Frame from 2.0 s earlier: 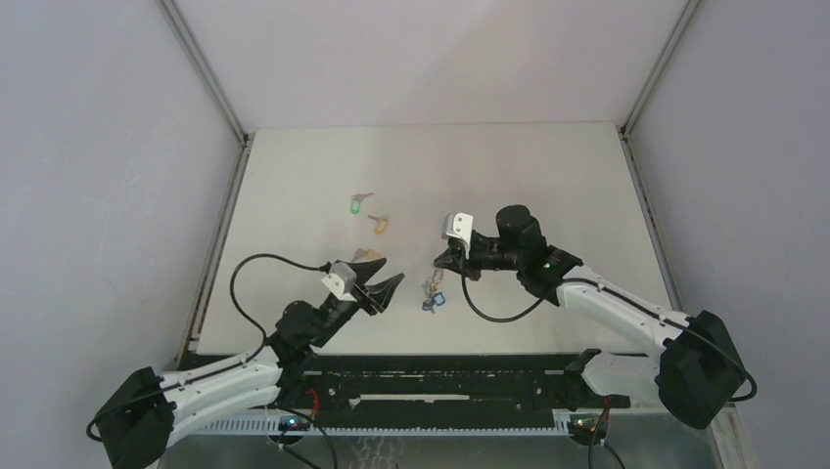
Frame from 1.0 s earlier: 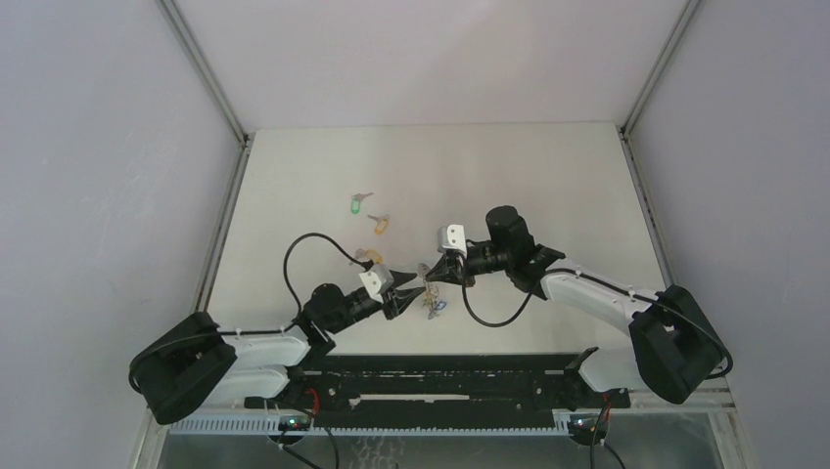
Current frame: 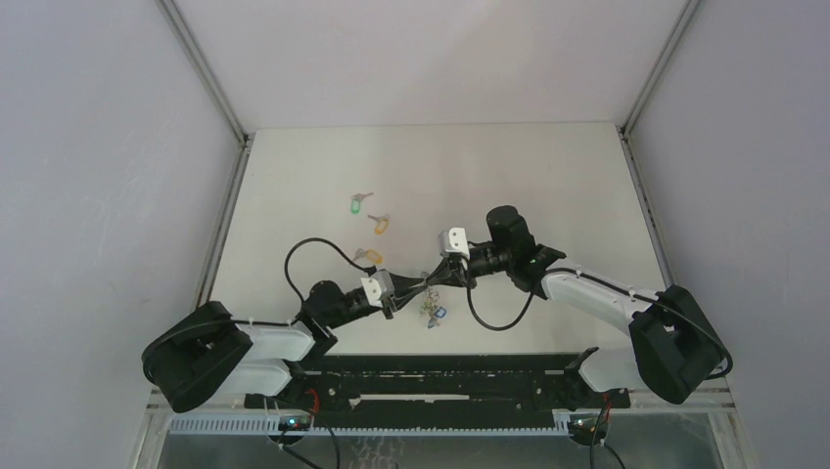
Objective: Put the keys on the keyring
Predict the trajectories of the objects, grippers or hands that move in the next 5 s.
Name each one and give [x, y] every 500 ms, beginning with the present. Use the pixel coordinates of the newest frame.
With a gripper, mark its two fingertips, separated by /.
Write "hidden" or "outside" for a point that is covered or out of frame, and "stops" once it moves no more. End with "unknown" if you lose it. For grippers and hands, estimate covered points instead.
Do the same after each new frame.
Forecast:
robot's left gripper: [425, 280]/[427, 284] [428, 282]/[428, 282] [426, 280]/[426, 280] [426, 279]/[426, 279] [426, 280]/[426, 280] [426, 283]/[426, 283] [426, 284]/[426, 284] [426, 286]/[426, 286] [420, 284]/[421, 286] [382, 243]/[398, 253] [356, 235]/[374, 237]
robot's right gripper: [426, 281]/[426, 280] [425, 282]/[425, 281] [431, 281]/[430, 273] [431, 280]/[430, 274] [429, 282]/[428, 278] [428, 283]/[428, 280] [427, 288]/[427, 285] [427, 289]/[426, 287] [426, 289]/[426, 288] [442, 286]/[442, 285] [447, 276]/[447, 275]

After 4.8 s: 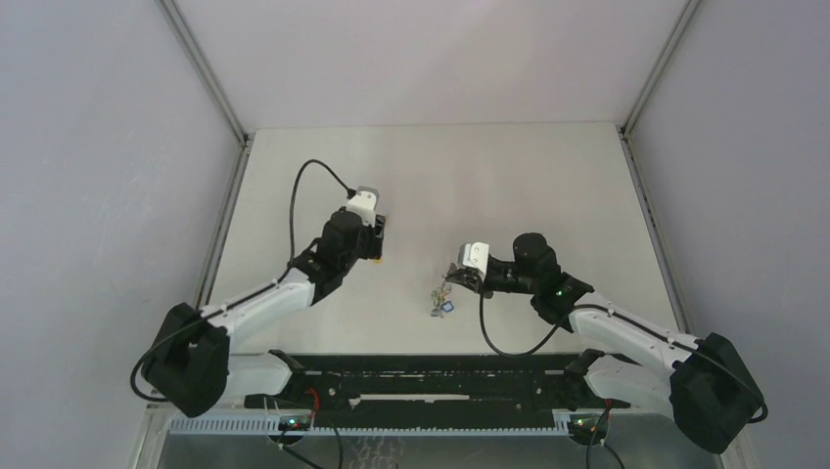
key with yellow tag: [368, 255] [367, 258] [367, 263] [366, 270] [366, 269] [366, 268] [372, 265] [394, 262] hidden hidden hidden
robot's left gripper: [363, 231]/[381, 235] [356, 242]/[372, 242] [373, 250]/[385, 249] [363, 258]/[377, 257] [361, 258]/[368, 257] [365, 257]/[367, 257] [368, 252]/[368, 252] [389, 258]/[389, 258] [407, 267]/[407, 267] [397, 274]/[397, 274] [388, 287]/[388, 287]

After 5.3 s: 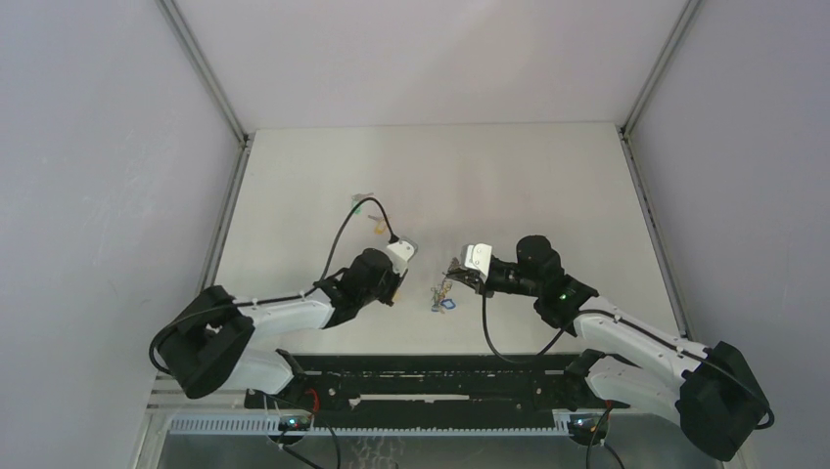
key with yellow tag: [394, 297] [402, 288] [402, 286] [399, 287] [397, 288] [397, 288] [397, 289] [400, 272] [402, 261] [402, 265] [410, 275]
robot's left gripper: [399, 281]/[399, 281] [406, 275]/[408, 276] [398, 274]/[405, 280] [399, 272]/[407, 275] [402, 272]/[410, 275] [405, 277]/[411, 280] [408, 280]/[408, 280] [408, 261]/[408, 261] [404, 246]/[404, 246] [403, 254]/[403, 254] [412, 266]/[412, 266]
robot's right gripper: [446, 275]/[447, 274] [445, 278]/[445, 277] [445, 278]/[446, 277] [445, 278]/[446, 277] [446, 278]/[446, 277] [446, 278]/[446, 277] [446, 278]/[446, 277] [446, 279]/[446, 278] [437, 275]/[437, 274] [430, 269]/[430, 267] [426, 277]/[426, 276]

